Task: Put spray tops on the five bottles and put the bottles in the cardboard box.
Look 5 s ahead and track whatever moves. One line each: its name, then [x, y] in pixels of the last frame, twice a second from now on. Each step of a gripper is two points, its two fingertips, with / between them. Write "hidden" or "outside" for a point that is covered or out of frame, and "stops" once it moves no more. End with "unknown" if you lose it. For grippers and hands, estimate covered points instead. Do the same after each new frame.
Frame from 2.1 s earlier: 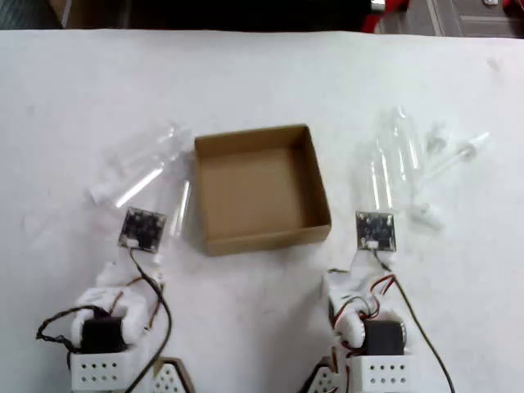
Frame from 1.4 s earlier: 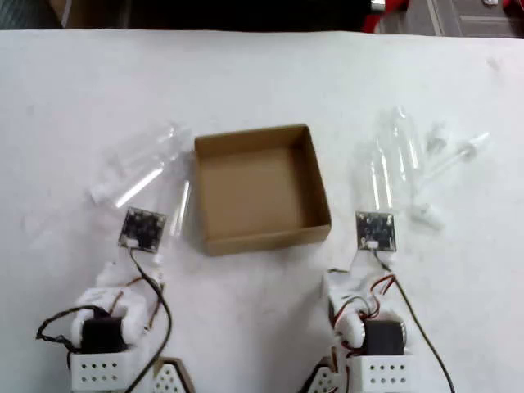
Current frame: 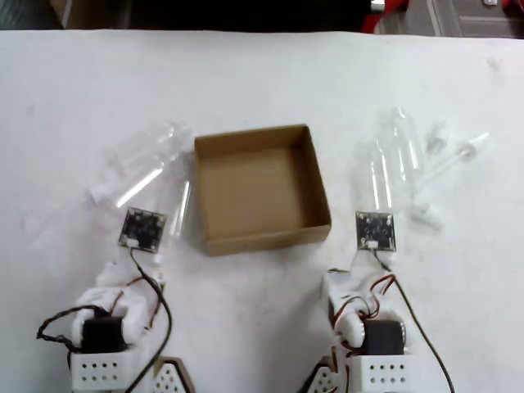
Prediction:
right gripper: [343, 269]/[350, 271] [343, 269]/[350, 271] [343, 269]/[350, 271] [343, 269]/[350, 271] [343, 269]/[350, 271] [343, 269]/[350, 271] [343, 269]/[350, 271] [343, 269]/[350, 271] [343, 269]/[350, 271] [341, 254]/[347, 256] [337, 217]/[342, 218]

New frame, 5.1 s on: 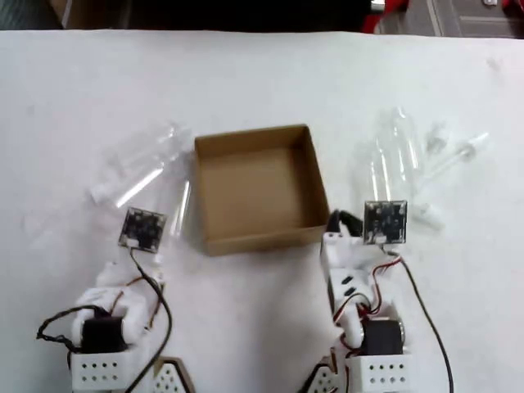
right gripper: [336, 210]/[341, 210] [298, 192]/[304, 190] [321, 191]/[328, 191] [327, 193]/[340, 192] [326, 196]/[351, 191] [325, 196]/[343, 193] stops

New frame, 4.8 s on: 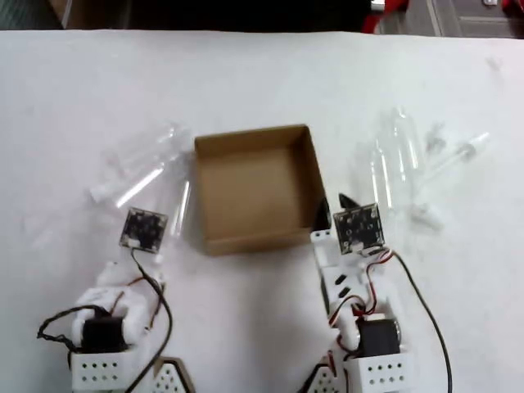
left gripper: [134, 261]/[140, 263] [135, 261]/[141, 263] [135, 261]/[141, 263] [135, 261]/[141, 263] [135, 261]/[141, 263] [134, 260]/[140, 261] [133, 258]/[139, 259] [129, 246]/[135, 248] [119, 221]/[125, 223] [138, 219]/[143, 223] [171, 237]/[175, 242]
right gripper: [324, 196]/[340, 193] [324, 196]/[340, 193] [324, 196]/[340, 193] [338, 196]/[354, 195] [342, 205]/[358, 205] [353, 202]/[368, 203] [354, 198]/[369, 200] [354, 196]/[369, 197] [354, 194]/[369, 195] [352, 192]/[366, 194] [348, 193]/[363, 195]

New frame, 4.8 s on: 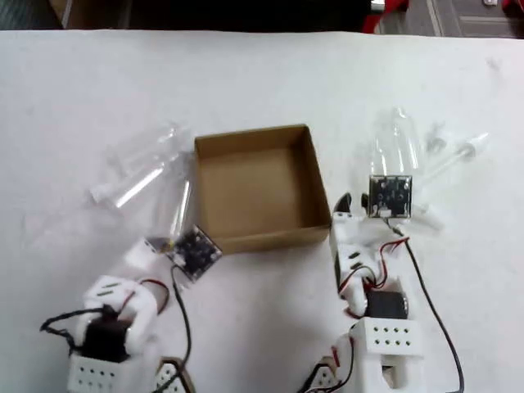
left gripper: [174, 239]/[178, 243] [167, 235]/[171, 239] [147, 208]/[152, 212] [132, 183]/[141, 191] [146, 166]/[173, 195] [160, 130]/[190, 159] [166, 114]/[195, 139] [167, 110]/[196, 134] [169, 109]/[197, 131] [170, 110]/[198, 132] [171, 113]/[197, 136]

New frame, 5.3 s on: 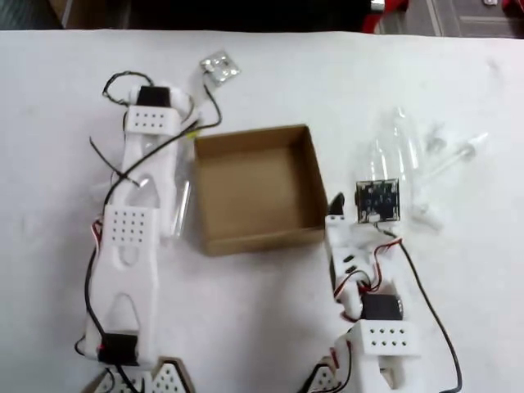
clear plastic bottle: [142, 149] [145, 150] [147, 149] [149, 148] [150, 145] [153, 133] [154, 125] hidden [174, 139] [185, 127] [209, 123]
left gripper: [171, 114]/[197, 136] [165, 112]/[192, 134] [163, 117]/[188, 138] [162, 125]/[184, 146] [164, 123]/[186, 142] [168, 110]/[189, 126] [155, 84]/[178, 100] [152, 78]/[176, 89] [170, 95]/[196, 99] [187, 88]/[205, 93] [218, 88]/[232, 92]

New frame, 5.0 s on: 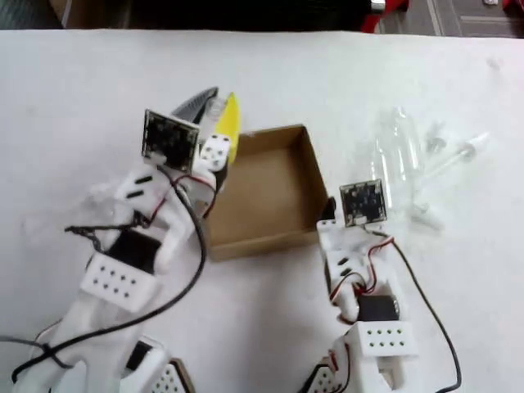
clear plastic bottle: [209, 123] [227, 130] [232, 134] [226, 135] [217, 135] [212, 135] [214, 142] [219, 148] [222, 149] [219, 151] [216, 153]
left gripper: [218, 88]/[232, 92] [239, 99]/[252, 106] [241, 105]/[254, 111] [230, 108]/[243, 111] [217, 109]/[229, 110] [211, 109]/[223, 110] [211, 111]/[232, 112] [209, 104]/[238, 106] [195, 94]/[226, 97] [164, 89]/[198, 93] [133, 84]/[170, 88]

